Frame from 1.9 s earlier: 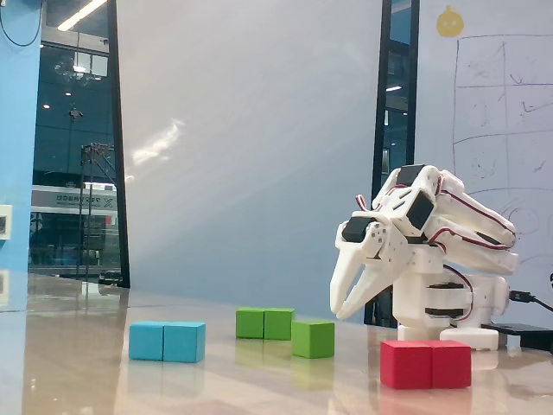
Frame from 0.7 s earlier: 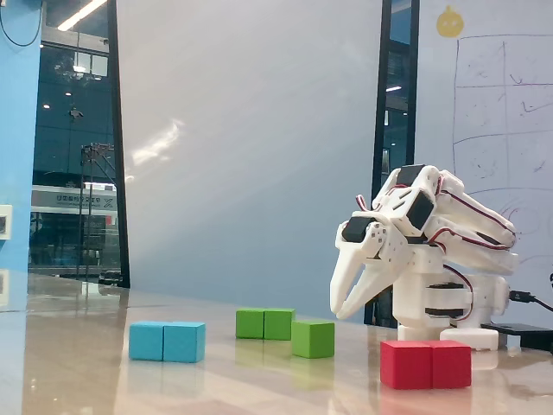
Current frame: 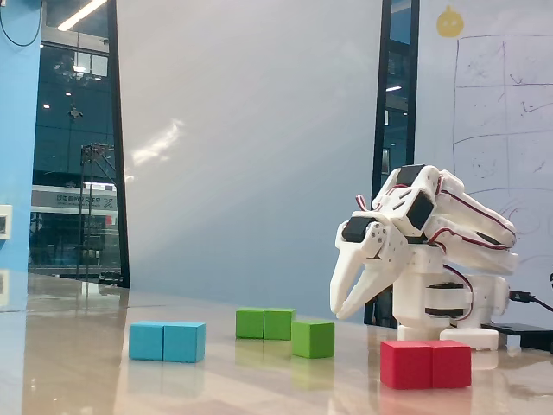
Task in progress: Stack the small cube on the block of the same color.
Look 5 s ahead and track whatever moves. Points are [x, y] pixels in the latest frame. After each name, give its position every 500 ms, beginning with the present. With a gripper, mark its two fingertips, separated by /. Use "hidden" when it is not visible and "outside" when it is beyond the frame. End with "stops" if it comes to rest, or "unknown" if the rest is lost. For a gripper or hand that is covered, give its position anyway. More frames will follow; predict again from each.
gripper: [339, 316]/[339, 316] [339, 316]/[339, 316] [337, 296]/[337, 296] [318, 250]/[318, 250] [318, 296]/[318, 296] [314, 307]/[314, 307] [323, 313]/[309, 313] [333, 312]/[290, 317] [332, 331]/[288, 340] [330, 335]/[286, 344] [331, 337]/[287, 346]

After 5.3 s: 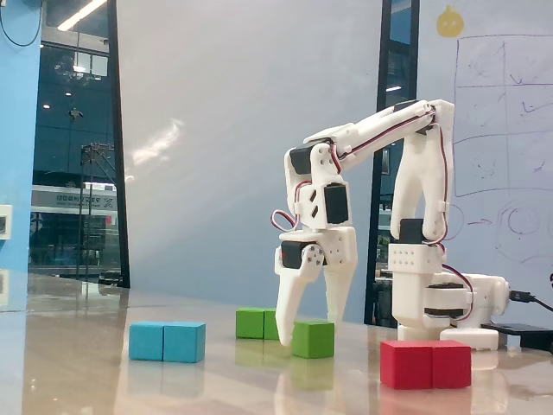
green cube: [313, 339] [301, 331] [270, 300] [233, 257] [241, 265] [253, 283] [255, 289] [257, 294] stops
gripper: [331, 337]/[289, 346] [331, 338]/[308, 343] [272, 301]/[246, 299] [242, 260]/[218, 254] [248, 270]/[226, 266] [267, 284]/[245, 284] [272, 295]/[250, 297] [270, 295]/[242, 297] [268, 295]/[227, 298] [273, 302]/[229, 307] [288, 296]/[244, 286]

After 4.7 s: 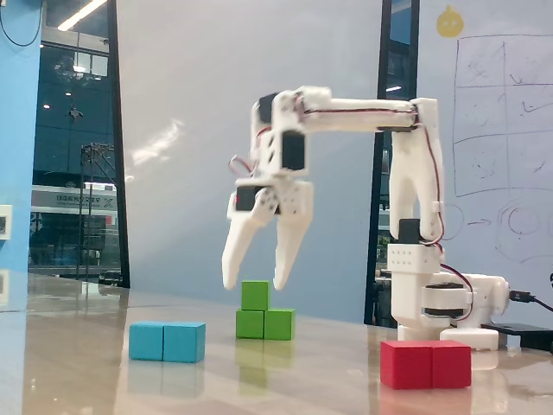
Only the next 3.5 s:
gripper: [276, 291]/[233, 290] [295, 303]/[252, 286] [322, 311]/[286, 284] [339, 315]/[320, 298] [342, 314]/[342, 314] [330, 312]/[330, 312] stops

